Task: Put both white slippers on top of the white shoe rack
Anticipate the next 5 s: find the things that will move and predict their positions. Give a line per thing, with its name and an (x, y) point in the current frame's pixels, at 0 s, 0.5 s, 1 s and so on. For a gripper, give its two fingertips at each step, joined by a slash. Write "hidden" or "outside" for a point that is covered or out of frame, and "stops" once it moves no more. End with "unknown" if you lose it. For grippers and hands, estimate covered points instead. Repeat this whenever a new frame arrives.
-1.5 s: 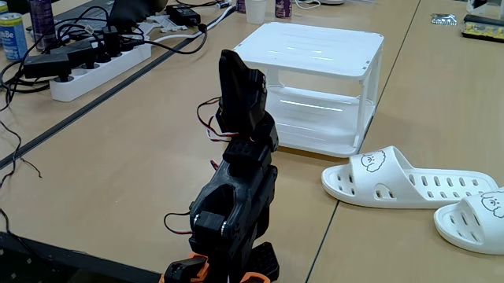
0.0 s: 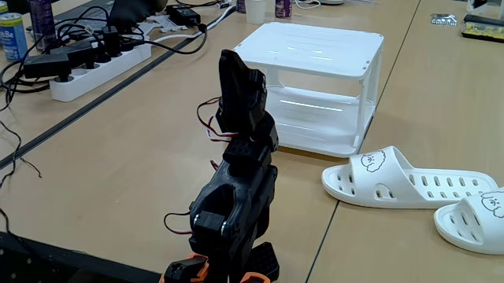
white slipper: (408, 181) (408, 181) (408, 181) (408, 181) (408, 181) (408, 181) (408, 181) (408, 181) (412, 182) (421, 178) (430, 147)
gripper: (229, 49)/(230, 48) (229, 49)/(230, 48) outside outside outside (386, 102)/(381, 113) (339, 120)/(335, 131) (344, 137)/(338, 150) (377, 156)/(368, 173) (408, 158)/(398, 175) (408, 159)/(402, 168)

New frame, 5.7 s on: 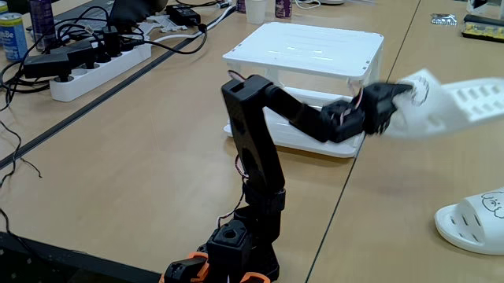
white slipper: (443, 105) (381, 63) (319, 21) (290, 9) (282, 17) (275, 25) (272, 31) (271, 35) stops
gripper: (412, 89)/(412, 91) (398, 3)/(398, 5) outside outside outside (266, 5)/(266, 7) (266, 7)/(263, 20) (266, 19)/(262, 36) (265, 20)/(261, 37) (278, 14)/(273, 32) (448, 72)/(438, 90)

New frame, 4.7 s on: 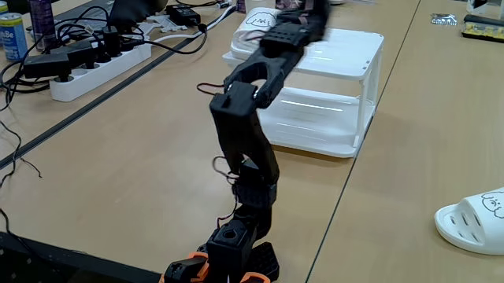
white slipper: (490, 222) (490, 222) (490, 222) (490, 222) (490, 222) (490, 222) (492, 221) (495, 219) (499, 209) (499, 177) (479, 79)
gripper: outside/(326, 15) (456, 122)/(445, 139) (448, 173)/(438, 188) (468, 184)/(457, 199) (491, 196)/(481, 210) outside/(501, 217) (501, 193)/(491, 207) (501, 193)/(491, 206) (502, 194)/(502, 195) outside (477, 52)/(476, 54)

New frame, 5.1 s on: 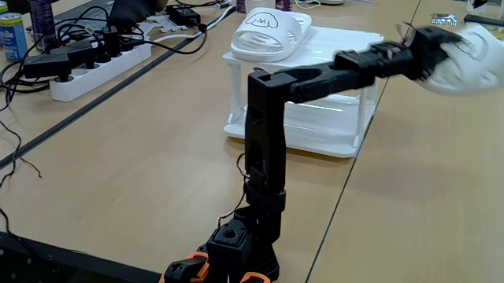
white slipper: (476, 59) (401, 24) (356, 14) (343, 20) (336, 29) (332, 40) stops
gripper: (461, 39)/(460, 41) (378, 2)/(378, 4) outside (325, 1)/(325, 3) (324, 6)/(321, 16) (323, 22)/(319, 36) (330, 27)/(325, 41) (326, 23)/(321, 37) (321, 25)/(316, 40) (314, 36)/(313, 37) (299, 50)/(299, 51)

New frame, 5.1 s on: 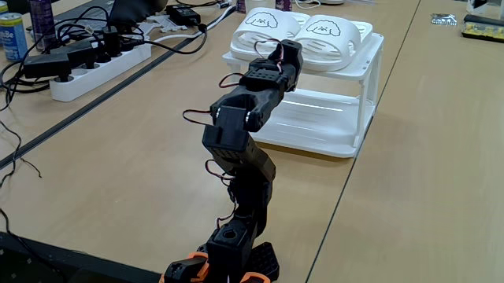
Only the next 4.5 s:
gripper: (298, 51)/(298, 52) (302, 61)/(301, 62) (310, 60)/(310, 61) (302, 85)/(301, 86) (298, 55)/(297, 55) (282, 10)/(282, 11) (248, 18)/(248, 18) (232, 50)/(232, 49) stops

